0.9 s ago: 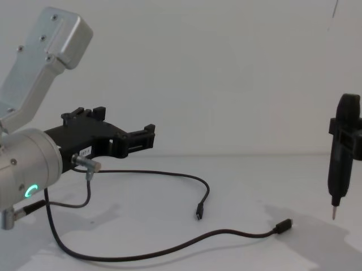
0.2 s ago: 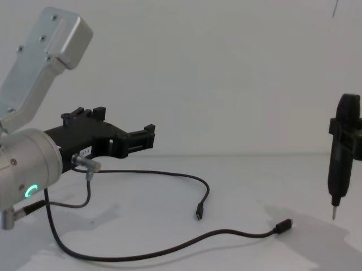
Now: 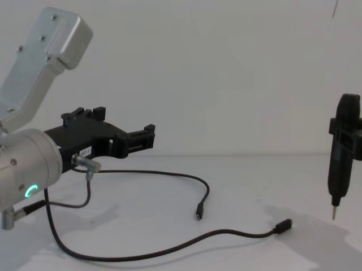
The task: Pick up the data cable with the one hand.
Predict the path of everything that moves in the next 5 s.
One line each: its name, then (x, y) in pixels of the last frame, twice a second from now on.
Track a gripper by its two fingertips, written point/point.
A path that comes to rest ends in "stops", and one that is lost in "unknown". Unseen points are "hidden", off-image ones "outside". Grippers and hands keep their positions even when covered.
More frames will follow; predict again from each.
black data cable: (149, 220) (149, 220) (149, 220) (149, 220) (149, 220) (149, 220) (149, 220) (149, 220) (146, 217) (142, 214) (142, 211)
left gripper: (151, 136)/(101, 116) (151, 136)/(101, 116) (156, 138)/(107, 117) (170, 151)/(127, 128) (194, 172)/(155, 147) (213, 197)/(176, 169) (223, 218)/(188, 188) (231, 237)/(197, 206) (225, 234)/(203, 214) (218, 230)/(209, 222) (217, 223)/(211, 217)
right gripper: (332, 126)/(347, 124) (332, 126)/(347, 124) (332, 126)/(347, 124) (332, 126)/(347, 124) (332, 126)/(347, 124) (332, 126)/(347, 124) (332, 126)/(347, 124) (332, 126)/(347, 124) (332, 126)/(347, 124) (332, 126)/(347, 124) (333, 119)/(347, 117)

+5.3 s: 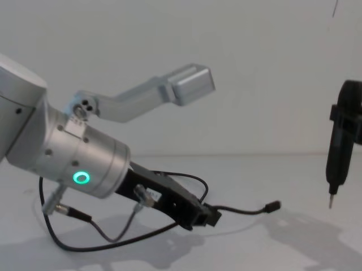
black data cable: (142, 208) (143, 194) (143, 186) (143, 184) stops
black voltage tester pen: (342, 139) (341, 102) (337, 77) (328, 77) (321, 79) (315, 80) (313, 81) (313, 82) (313, 83) (310, 84) (308, 85)
left gripper: (217, 219)/(212, 212) (208, 186)/(204, 180) (203, 172)/(199, 167) (201, 169)/(197, 163) stops
right gripper: (333, 113)/(347, 111) (335, 73)/(347, 73) (331, 47)/(343, 49) (321, 49)/(333, 51) (314, 50)/(326, 52) (310, 51)/(321, 53) (308, 51)/(319, 54) (308, 52)/(319, 55) (308, 53)/(319, 56) (305, 54)/(316, 57) (302, 56)/(314, 58)

